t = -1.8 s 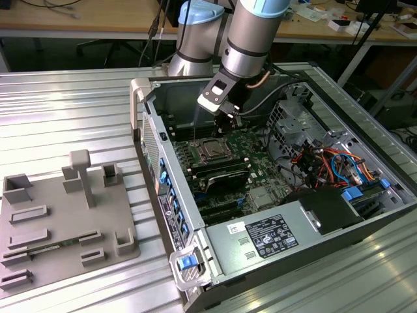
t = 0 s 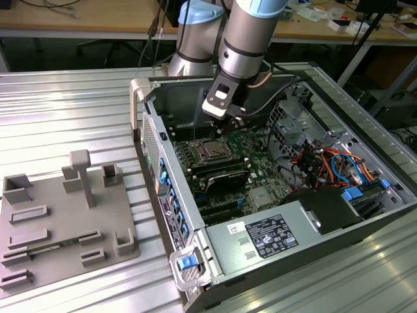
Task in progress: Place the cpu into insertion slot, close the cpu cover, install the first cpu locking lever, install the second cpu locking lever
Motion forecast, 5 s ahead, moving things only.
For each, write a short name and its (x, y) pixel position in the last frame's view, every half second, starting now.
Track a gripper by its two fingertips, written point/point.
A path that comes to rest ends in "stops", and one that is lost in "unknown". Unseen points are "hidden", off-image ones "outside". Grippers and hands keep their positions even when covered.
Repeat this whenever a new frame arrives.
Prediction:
gripper: (216, 136)/(216, 136) (211, 137)/(211, 137) (206, 138)/(206, 137) (203, 138)/(202, 138) stops

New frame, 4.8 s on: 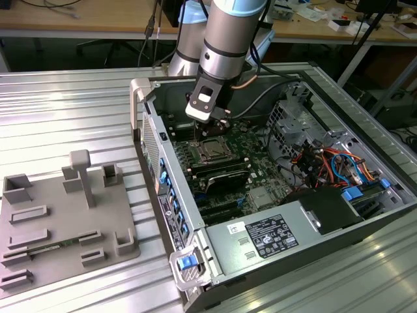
gripper: (202, 138)/(202, 138) (202, 138)/(202, 138) (202, 138)/(202, 138) (202, 138)/(202, 138) (202, 138)/(202, 138) (201, 138)/(200, 138) (196, 139)/(196, 139) stops

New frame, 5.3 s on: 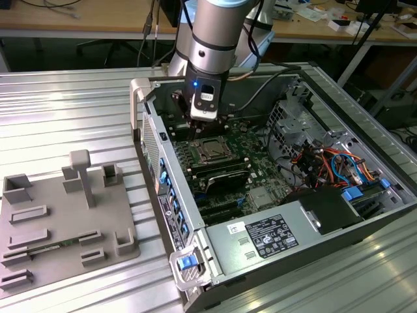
gripper: (194, 136)/(193, 136) (194, 134)/(193, 134) (193, 133)/(193, 133) (191, 133)/(191, 133) (190, 133)/(189, 133) (189, 132)/(189, 132) (189, 131)/(189, 131) (189, 131)/(189, 131) (189, 131)/(189, 131) (189, 131)/(189, 130) (189, 126)/(189, 126)

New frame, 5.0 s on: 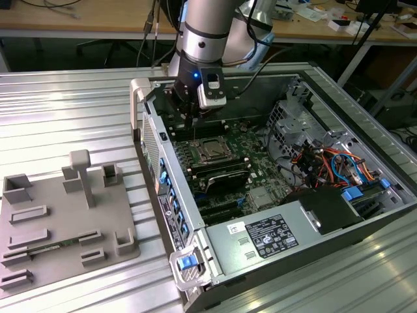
metal cpu locking lever: (195, 128) (198, 129) (201, 130) (204, 131) stops
gripper: (189, 126)/(189, 126) (191, 125)/(191, 125) (195, 124)/(195, 124) (196, 124)/(196, 124) stops

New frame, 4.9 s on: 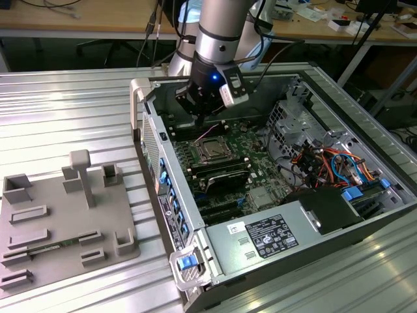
gripper: (199, 125)/(199, 125) (200, 126)/(200, 126) (201, 127)/(200, 127) (208, 126)/(207, 126) (210, 126)/(210, 126) (209, 126)/(209, 126) (209, 126)/(209, 126) (211, 127)/(210, 127) (213, 128)/(213, 128) stops

